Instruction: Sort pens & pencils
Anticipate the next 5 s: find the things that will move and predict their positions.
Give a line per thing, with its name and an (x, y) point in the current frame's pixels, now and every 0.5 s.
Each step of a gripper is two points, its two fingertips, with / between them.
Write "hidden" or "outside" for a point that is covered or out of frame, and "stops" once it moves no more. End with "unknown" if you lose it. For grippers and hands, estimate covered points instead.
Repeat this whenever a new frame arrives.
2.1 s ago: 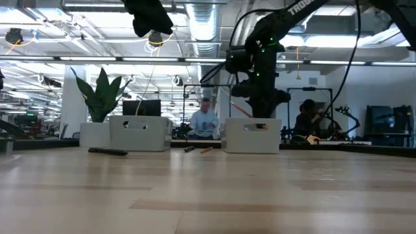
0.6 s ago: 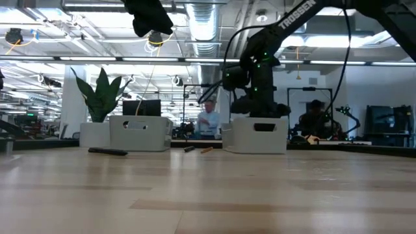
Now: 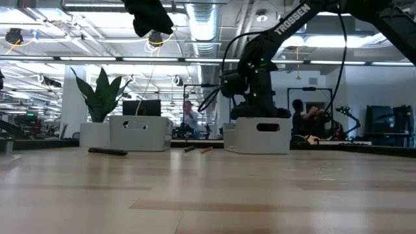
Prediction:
robot's left gripper: (172, 33)/(172, 27) (172, 33)/(172, 27) (168, 36)/(168, 31) (167, 39)/(168, 33) (148, 29)/(151, 24) (143, 43)/(148, 39) (145, 64)/(152, 61) (130, 85)/(145, 79) (95, 104)/(117, 101) (93, 137)/(118, 136) (96, 138)/(119, 137)
robot's right gripper: (265, 149)/(269, 149) (253, 133)/(261, 133) (249, 98)/(257, 98) (252, 27)/(260, 30) (261, 7)/(267, 10) (276, 42)/(280, 43) (294, 50)/(298, 52) stops

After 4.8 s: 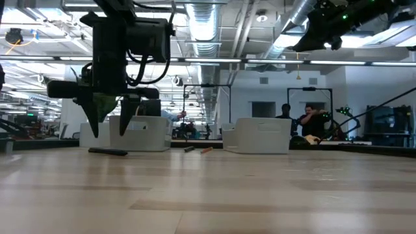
robot's left gripper: (97, 137)/(120, 136) (96, 138)/(119, 137) (113, 139)/(133, 135) (98, 139)/(121, 138) (97, 153)/(120, 153) (96, 153)/(119, 153) (94, 152)/(117, 153) (92, 151)/(116, 153) (95, 150)/(118, 151) (97, 149)/(120, 149) (91, 157)/(113, 158)
robot's right gripper: (293, 49)/(296, 50) (293, 49)/(296, 50) (291, 43)/(294, 45) (291, 43)/(294, 45) (290, 40)/(294, 42) (290, 40)/(294, 42) (291, 40)/(294, 42) (291, 41)/(294, 42) (292, 44)/(295, 46) stops

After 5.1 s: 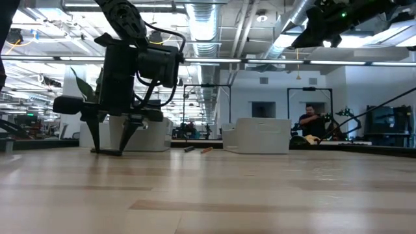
black marker: (107, 152) (109, 152) (99, 148) (90, 143) (90, 127) (135, 88) (148, 85) (146, 108) hidden hidden hidden
robot's left gripper: (93, 156)/(113, 157) (101, 156)/(105, 157) (96, 153)/(100, 154) (87, 149)/(90, 150) (88, 130)/(92, 130) (136, 91)/(139, 90) (150, 87)/(151, 86) (145, 105)/(147, 104) (148, 127)/(149, 127) stops

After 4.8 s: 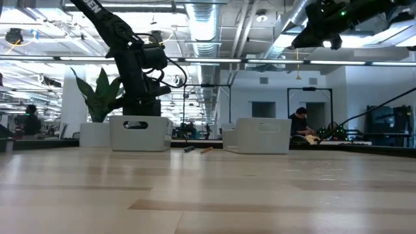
white plastic basket: (140, 133) (140, 133) (140, 133) (140, 133) (140, 133) (140, 133) (140, 133) (140, 133) (140, 133) (137, 133) (128, 133)
robot's left gripper: (148, 128)/(150, 128) (148, 128)/(153, 127) (195, 89)/(199, 85) (197, 83)/(201, 79) (200, 81)/(206, 75) (194, 86)/(203, 79) (206, 86)/(215, 79) (190, 103)/(201, 101) (186, 128)/(197, 128) (181, 138)/(191, 139) (166, 140)/(176, 143)

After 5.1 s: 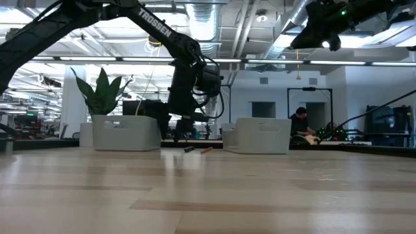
black pen: (189, 149) (189, 149) (189, 149) (189, 149) (189, 149) (189, 149) (188, 149) (183, 149) (177, 149) stops
robot's left gripper: (163, 139)/(173, 142) (155, 137)/(165, 141) (188, 125)/(198, 126) (189, 127)/(200, 128) (186, 129)/(196, 130) (185, 136)/(196, 136) (184, 148)/(195, 149) (188, 147)/(199, 148) (188, 145)/(199, 146) (167, 138)/(177, 142) (171, 144)/(182, 146)

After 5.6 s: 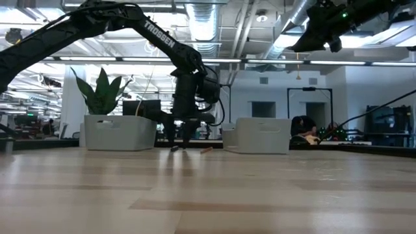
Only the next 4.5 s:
black pen: (175, 149) (175, 149) (176, 148) (176, 148) (176, 148) (177, 148) (179, 148) (181, 149) (189, 142) (183, 118)
robot's left gripper: (172, 147)/(183, 148) (173, 147)/(184, 149) (173, 148)/(184, 149) (173, 148)/(184, 149) (173, 148)/(184, 149) (174, 148)/(185, 149) (177, 148)/(182, 149) (186, 149)/(187, 149) (192, 141)/(193, 141) (192, 121)/(194, 121)

